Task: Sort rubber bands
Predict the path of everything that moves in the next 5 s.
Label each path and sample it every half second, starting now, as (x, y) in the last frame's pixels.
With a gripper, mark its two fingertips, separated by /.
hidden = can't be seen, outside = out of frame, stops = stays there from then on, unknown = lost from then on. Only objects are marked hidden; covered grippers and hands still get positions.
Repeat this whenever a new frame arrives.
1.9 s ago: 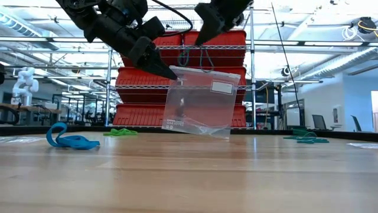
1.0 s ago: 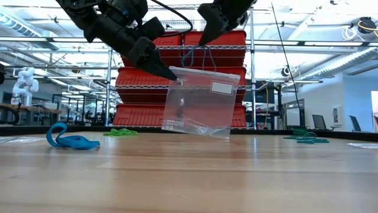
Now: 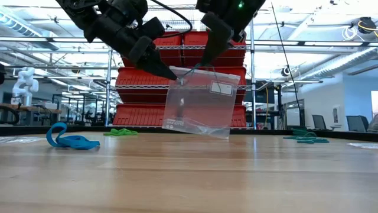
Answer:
clear zip bag: (201, 102) (194, 101) (202, 98) (188, 99) (209, 89) (206, 96) stops
teal rubber band: (200, 74) (199, 79) (200, 76) (199, 88) (211, 88) (209, 102) stops
teal rubber band: (299, 138) (299, 138) (299, 138) (299, 138) (299, 138) (299, 138) (299, 138) (299, 138) (296, 137) (282, 126) (258, 99)
robot's left gripper: (175, 78)/(175, 78) (177, 74)/(177, 74) (179, 70)/(179, 70) (179, 70)/(179, 70) (180, 68)/(180, 68) (179, 70)/(179, 70) stops
robot's right gripper: (202, 64)/(202, 64) (201, 73)/(201, 73) (197, 73)/(197, 73) (194, 83)/(196, 84) (201, 59)/(203, 62) (242, 48)/(242, 52) (288, 113)/(295, 114) (293, 137)/(308, 135) (293, 144)/(299, 143) (285, 133)/(285, 133) (258, 80)/(258, 80)

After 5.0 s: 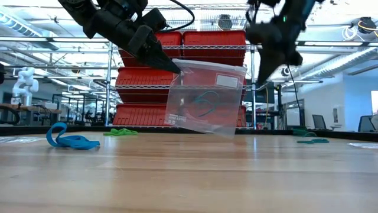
clear zip bag: (206, 97) (206, 97) (207, 94) (207, 93) (208, 91) (203, 93) (197, 95) (194, 95) (196, 94) (204, 91) (206, 91)
teal rubber band: (210, 104) (210, 103) (211, 102) (211, 101) (210, 99) (202, 102) (193, 107) (189, 110) (191, 113) (203, 113) (207, 114)
teal rubber band: (258, 99) (235, 45) (219, 39) (207, 33) (207, 35) (207, 52) (205, 63) (202, 67) (201, 67) (205, 63) (206, 62)
robot's left gripper: (178, 71)/(178, 71) (178, 71)/(178, 71) (180, 69)/(180, 69) (181, 67)/(181, 67) stops
robot's right gripper: (258, 80)/(258, 80) (239, 25)/(239, 25) (220, 21)/(220, 21) (213, 16)/(213, 16) (211, 25)/(211, 25) (208, 47)/(208, 47) (205, 67)/(205, 67) (199, 71)/(199, 72) (196, 60)/(202, 66) (200, 50)/(206, 57) (203, 53)/(209, 63)

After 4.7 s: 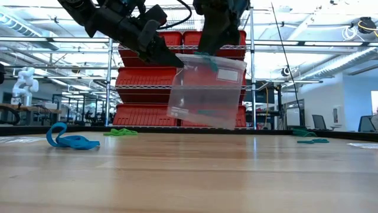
clear zip bag: (207, 91) (206, 92) (205, 93) (204, 94) (205, 94) (205, 95) (204, 95) (203, 95) (201, 96) stops
teal rubber band: (207, 113) (207, 115) (207, 117) (207, 118) (207, 119) (207, 119) (206, 120) (204, 120) stops
teal rubber band: (206, 61) (205, 63) (205, 64) (205, 69) (207, 87) (210, 105) (212, 112) (214, 114) (213, 116) (212, 119) (210, 120)
robot's right gripper: (200, 49)/(205, 57) (204, 55)/(209, 64) (200, 50)/(204, 57) (207, 36)/(210, 42) (208, 49)/(208, 49) (206, 64)/(206, 64) (210, 58)/(210, 58) (209, 69)/(209, 69) (212, 70)/(214, 72) (214, 69)/(214, 69) (199, 74)/(199, 74)

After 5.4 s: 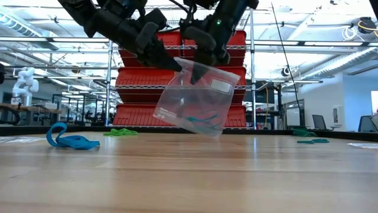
clear zip bag: (197, 98) (182, 98) (202, 85) (207, 94) (204, 96) stops
teal rubber band: (201, 122) (182, 122) (209, 109) (212, 118) (209, 123) stops
teal rubber band: (209, 120) (190, 121) (216, 102) (221, 115) (217, 120) stops
teal rubber band: (313, 141) (313, 141) (313, 141) (313, 141) (313, 141) (313, 141) (313, 141) (313, 141) (311, 140) (290, 127) (240, 78)
robot's right gripper: (191, 82)/(191, 82) (187, 81)/(193, 83) (189, 55)/(195, 62) (217, 28)/(220, 37) (287, 69)/(284, 67) (275, 117)/(277, 119) (306, 127)/(304, 125) (318, 141)/(313, 137) (313, 147)/(312, 147) (272, 120)/(272, 120) (225, 44)/(225, 44)

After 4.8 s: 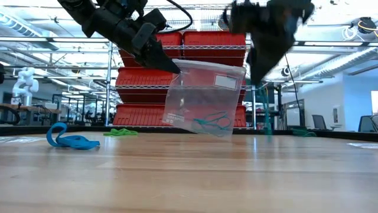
teal rubber band: (263, 108) (205, 33) (205, 34) (203, 45) (199, 52) (199, 50) (201, 44) (203, 38) (201, 47) (200, 55) (200, 57)
robot's right gripper: (251, 80)/(251, 80) (204, 13)/(204, 13) (201, 20)/(201, 20) (196, 34)/(196, 34) (194, 42)/(194, 42) (203, 68)/(203, 68) (202, 32)/(202, 32) (201, 26)/(201, 26) (200, 35)/(200, 35) (196, 42)/(196, 42) (197, 48)/(197, 48)

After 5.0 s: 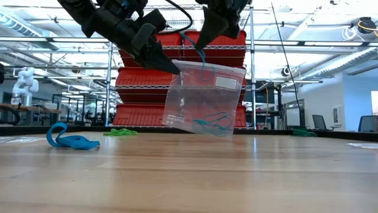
clear zip bag: (204, 98) (205, 98) (204, 98) (204, 98) (203, 99) (203, 99) (203, 100) (203, 101) (201, 104) (208, 119) (215, 128)
teal rubber band: (210, 124) (210, 124) (210, 124) (210, 124) (210, 125) (210, 125) (210, 126) (210, 127) (210, 128) (228, 140) (239, 148)
teal rubber band: (218, 121) (218, 121) (218, 121) (218, 121) (218, 121) (218, 121) (219, 121) (219, 121) (219, 123) (234, 137) (243, 146)
teal rubber band: (200, 57) (198, 47) (202, 61) (206, 74) (204, 85) (203, 94) (201, 102) (200, 111) (204, 123) (218, 135) (226, 141)
robot's left gripper: (178, 72)/(178, 72) (178, 72)/(178, 72) (178, 72)/(178, 72) (178, 72)/(178, 72) (178, 72)/(178, 72) (178, 72)/(178, 72) (177, 73)/(177, 73) (176, 75)/(176, 75) (174, 79)/(174, 79) (177, 109)/(176, 109) (187, 105)/(185, 106)
robot's right gripper: (197, 48)/(197, 48) (193, 36)/(193, 36) (202, 53)/(202, 53) (202, 59)/(202, 59) (206, 70)/(206, 70) (209, 69)/(212, 72) (230, 37)/(231, 44) (290, 66)/(289, 70) (289, 88)/(289, 94) (270, 82)/(270, 82) (261, 95)/(261, 99)

